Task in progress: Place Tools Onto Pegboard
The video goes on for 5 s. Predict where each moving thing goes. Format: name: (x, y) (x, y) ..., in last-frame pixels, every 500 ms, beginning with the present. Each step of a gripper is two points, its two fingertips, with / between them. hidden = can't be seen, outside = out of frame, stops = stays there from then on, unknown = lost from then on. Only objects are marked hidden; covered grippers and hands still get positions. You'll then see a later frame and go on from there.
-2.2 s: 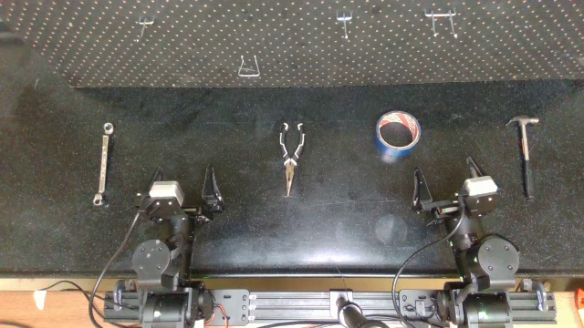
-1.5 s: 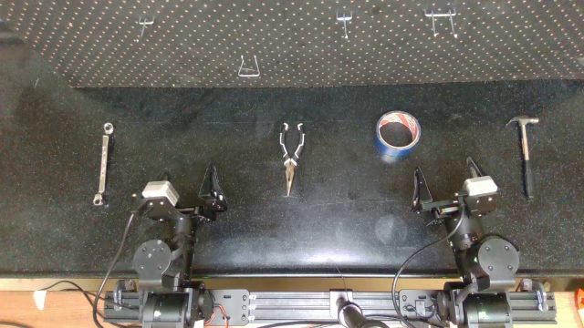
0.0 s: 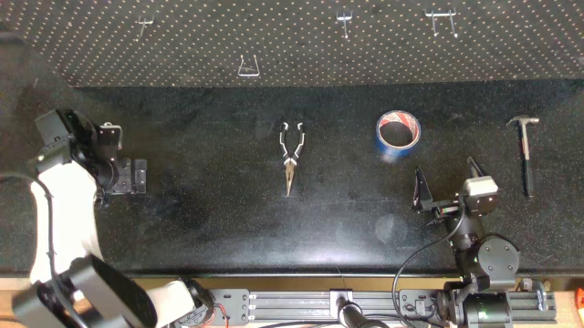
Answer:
silver ring wrench: (103, 164) (104, 163) (112, 151) (131, 120) (150, 89) (151, 92) (153, 95) (155, 98) (147, 93) (147, 90) (148, 88)
robot's left gripper: (95, 184)/(142, 181) (86, 163)/(127, 159) (106, 163)/(112, 163) (119, 88)/(120, 88) (152, 88)/(152, 88) (150, 82)/(151, 82) (142, 85)/(142, 85) (157, 95)/(158, 95) (149, 91)/(150, 91) (151, 90)/(152, 90) (147, 86)/(147, 86)

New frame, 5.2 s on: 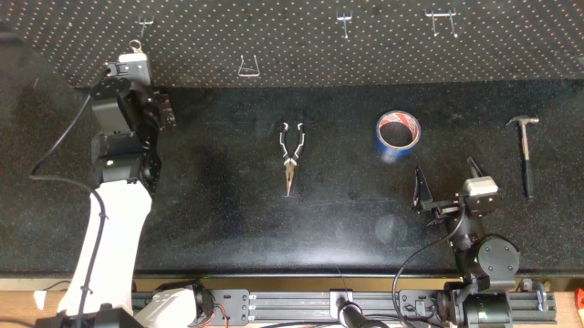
silver ring wrench: (148, 87) (154, 74) (159, 61) (162, 56) stops
black and white needle-nose pliers: (291, 156) (291, 156) (291, 156) (291, 156) (291, 156) (291, 156) (270, 118) (249, 80) (240, 49) (234, 41) (232, 39)
robot's left gripper: (149, 85)/(150, 85) (131, 79)/(179, 74) (179, 126)/(225, 123) (272, 144)/(313, 138) (272, 140)/(312, 139) (269, 140)/(308, 141) (278, 140)/(300, 140) (247, 120)/(272, 119) (229, 22)/(255, 25) (227, 19)/(254, 22) (214, 21)/(241, 23)

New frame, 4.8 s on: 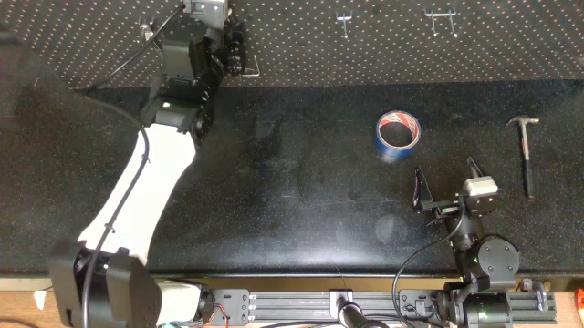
black and white needle-nose pliers: (230, 40) (234, 37) (239, 41) (246, 63) stops
blue tape roll: (398, 134) (398, 134) (398, 134) (398, 134) (398, 134) (398, 134) (398, 134) (398, 134) (398, 134) (398, 134) (379, 102)
robot's left gripper: (214, 25)/(241, 28) (211, 7)/(239, 9) (221, 11)/(248, 15) (216, 12)/(265, 19) (164, 133)/(213, 135) (159, 157)/(209, 159) (167, 166)/(215, 167) stops
robot's right gripper: (418, 163)/(466, 156) (418, 163)/(466, 156) (418, 163)/(466, 156) (418, 163)/(466, 156) (418, 163)/(466, 156) (418, 163)/(466, 156) (418, 163)/(466, 156) (420, 163)/(467, 157) (371, 121)/(415, 116) (362, 131)/(403, 131) (379, 134)/(381, 133)

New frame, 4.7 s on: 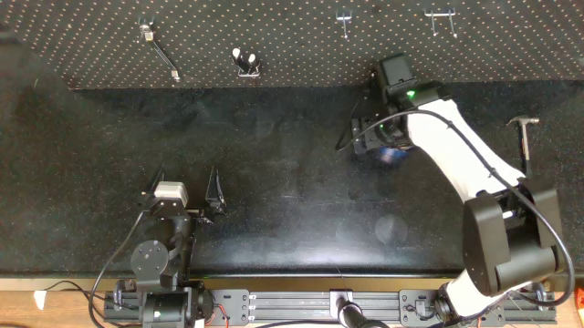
blue tape roll: (398, 134) (366, 82) (347, 45) (346, 39) stops
black-handled claw hammer: (526, 153) (526, 153) (526, 153) (526, 153) (526, 153) (526, 153) (526, 153) (514, 120) (501, 86) (488, 59) (470, 55)
robot's right gripper: (358, 138)/(392, 135) (369, 82)/(371, 81) (325, 45)/(327, 44) (312, 39)/(322, 36) (333, 91)/(345, 87) (500, 159)/(550, 167) (504, 168)/(549, 170) (501, 170)/(545, 171) (559, 132)/(561, 133) (468, 75)/(470, 75) (445, 72)/(447, 72)

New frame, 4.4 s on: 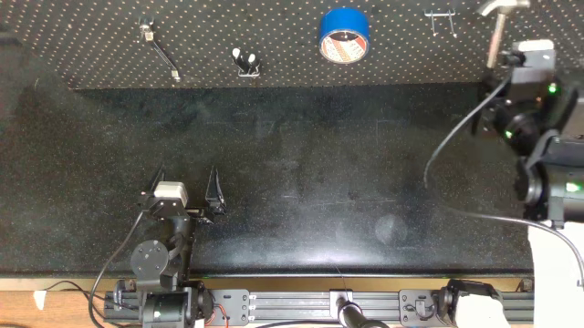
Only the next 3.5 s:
black-handled claw hammer: (492, 59) (474, 56) (456, 52) (438, 48) (438, 45) stops
robot's right gripper: (482, 75)/(484, 75) (447, 72)/(449, 72) (440, 76)/(442, 76) (417, 77)/(464, 74) (416, 132)/(462, 126) (418, 154)/(464, 148) (417, 164)/(464, 156) (416, 165)/(463, 156)

